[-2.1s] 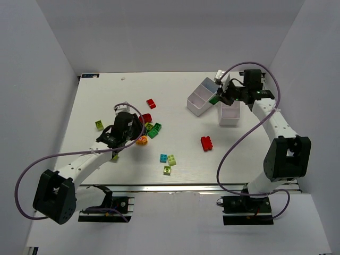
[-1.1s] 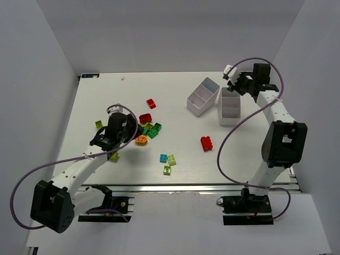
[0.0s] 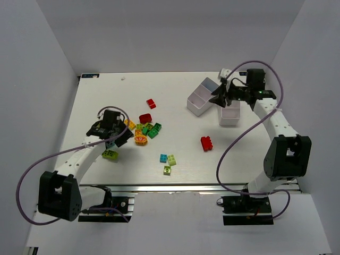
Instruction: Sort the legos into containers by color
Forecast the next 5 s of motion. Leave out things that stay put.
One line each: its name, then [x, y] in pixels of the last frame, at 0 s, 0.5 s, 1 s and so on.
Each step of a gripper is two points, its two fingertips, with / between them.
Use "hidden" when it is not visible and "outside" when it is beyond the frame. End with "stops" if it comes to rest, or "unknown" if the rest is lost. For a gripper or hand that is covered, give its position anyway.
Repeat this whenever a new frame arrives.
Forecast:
robot's left gripper: [126, 141]/[133, 135] [151, 122]/[157, 122] [147, 121]/[154, 122] [127, 123]/[141, 119] [120, 129]/[134, 123] [121, 133]/[135, 127] [133, 134]/[146, 130] [136, 132]/[148, 129] [136, 132]/[148, 129] [138, 130]/[148, 128] [143, 130]/[150, 130]
robot's right gripper: [209, 100]/[211, 94] [198, 117]/[199, 112] [193, 124]/[196, 114] [165, 134]/[171, 123] [156, 132]/[162, 122] [156, 126]/[158, 122] [178, 105]/[181, 100] [224, 91]/[229, 87] [228, 93]/[233, 91] [225, 95]/[237, 88] [216, 108]/[221, 100]

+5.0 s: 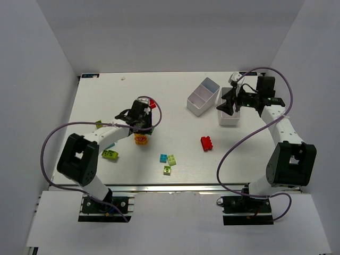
dark green lego brick: [146, 131] [149, 130] [153, 128] [156, 126] [152, 130] [151, 133] [163, 128] [169, 126] [172, 126] stops
robot's left gripper: [143, 130]/[150, 130] [140, 128]/[147, 129] [141, 129]/[145, 130] [147, 125]/[151, 126] [151, 128]/[155, 128] [146, 133]/[150, 133] [148, 133]/[151, 133] [163, 126]/[166, 126] [169, 126]/[171, 127] stops
robot's right gripper: [217, 107]/[222, 98] [215, 112]/[219, 105] [215, 112]/[219, 104] [194, 123]/[197, 115] [178, 132]/[180, 123] [178, 133]/[181, 125] [178, 134]/[182, 125] [175, 134]/[177, 127] [174, 131]/[174, 123] [172, 131]/[171, 124] [171, 128]/[170, 126]

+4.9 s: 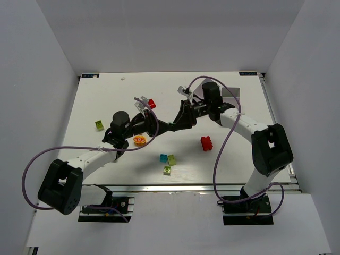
dark green lego brick: [172, 126] [175, 125] [200, 103] hidden hidden hidden hidden hidden hidden hidden hidden
dark green lego brick: hidden hidden [154, 130] [154, 130] [154, 130] [154, 130] [154, 130] [153, 130] [153, 130] [157, 130] [164, 131]
robot's left gripper: [170, 125]/[171, 126] [161, 120]/[168, 123] [152, 121]/[161, 121] [149, 125]/[159, 123] [149, 125]/[159, 124] [148, 126]/[158, 125] [151, 130]/[159, 129] [148, 129]/[157, 130] [149, 131]/[157, 131] [152, 133]/[158, 133] [163, 134]/[167, 136]
robot's right gripper: [171, 129]/[170, 127] [173, 129]/[173, 127] [201, 103]/[203, 99] [226, 93]/[228, 89] [228, 95]/[230, 90] [226, 96]/[233, 84] [226, 85]/[228, 83] [209, 107]/[215, 97] [209, 108]/[215, 98] [201, 116]/[207, 106] [182, 120]/[190, 120]

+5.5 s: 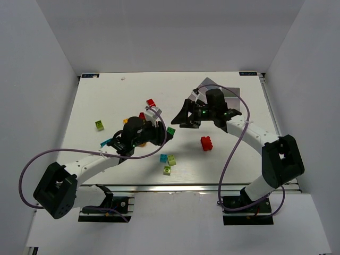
dark green lego brick: [171, 131] [172, 130] [173, 129] [187, 113] [211, 93] [225, 89] [227, 89] hidden hidden hidden hidden
robot's left gripper: [168, 133]/[173, 136] [170, 131]/[174, 133] [170, 129]/[175, 132] [163, 126]/[175, 131] [151, 129]/[165, 129] [146, 129]/[161, 128] [144, 130]/[159, 129] [142, 129]/[157, 127] [129, 134]/[140, 127] [110, 157]/[120, 143] [107, 158]/[116, 145]
robot's right gripper: [171, 122]/[179, 126] [168, 125]/[174, 128] [169, 127]/[171, 128] [178, 116]/[181, 116] [213, 93]/[215, 89] [225, 91]/[228, 87] [225, 91]/[228, 88] [224, 93]/[230, 86] [221, 94]/[231, 82] [196, 121]/[197, 113] [196, 120]/[198, 113]

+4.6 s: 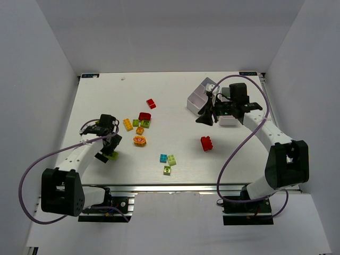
long lime lego brick: [110, 155] [110, 155] [111, 153] [112, 152] [116, 148] [132, 127] [149, 115] [157, 115] [160, 115] [162, 114] [164, 112]
small lime lego brick: hidden hidden hidden hidden hidden [131, 131] [148, 121] [155, 122] [158, 122] stops
robot's left gripper: [107, 159]/[116, 145] [107, 157]/[115, 145] [109, 155]/[115, 145] [110, 156]/[114, 149] [115, 149]/[119, 144] [132, 131]/[135, 128] [147, 119]/[149, 120] [156, 120]/[158, 121] stops
robot's right gripper: [195, 120]/[198, 113] [196, 120]/[198, 113] [196, 119]/[198, 113] [196, 119]/[199, 113] [195, 120]/[199, 111] [189, 106]/[195, 101] [172, 119]/[175, 117] [167, 119]/[169, 118] [163, 116]/[163, 115] [160, 115]/[159, 114] [161, 114]/[161, 113]

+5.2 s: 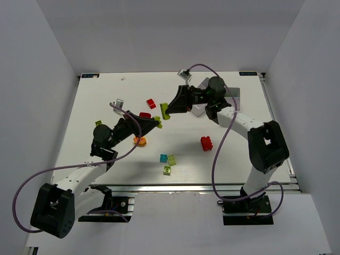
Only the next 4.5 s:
long lime lego brick: [165, 111] [187, 98] [210, 95] [225, 97] [227, 102] [228, 105] stops
small lime lego brick: [158, 122] [157, 123] [153, 116] [151, 113] [151, 114] [159, 114] [185, 108] [213, 100] [226, 96] [229, 96]
robot's left gripper: [157, 120]/[159, 121] [156, 122]/[158, 123] [149, 112]/[153, 111] [148, 111]/[153, 110] [148, 114]/[152, 112] [155, 112]/[158, 111] [184, 109]/[188, 109] [214, 98]/[218, 101] [228, 92]/[231, 97] [227, 97]/[230, 101]
robot's right gripper: [165, 111]/[164, 110] [185, 98]/[186, 96] [214, 95]/[217, 90] [228, 101]/[230, 95] [229, 103]/[231, 97] [230, 103]/[236, 90] [234, 89]/[236, 87] [245, 88]/[245, 88] [249, 93]/[249, 93] [249, 94]/[249, 93]

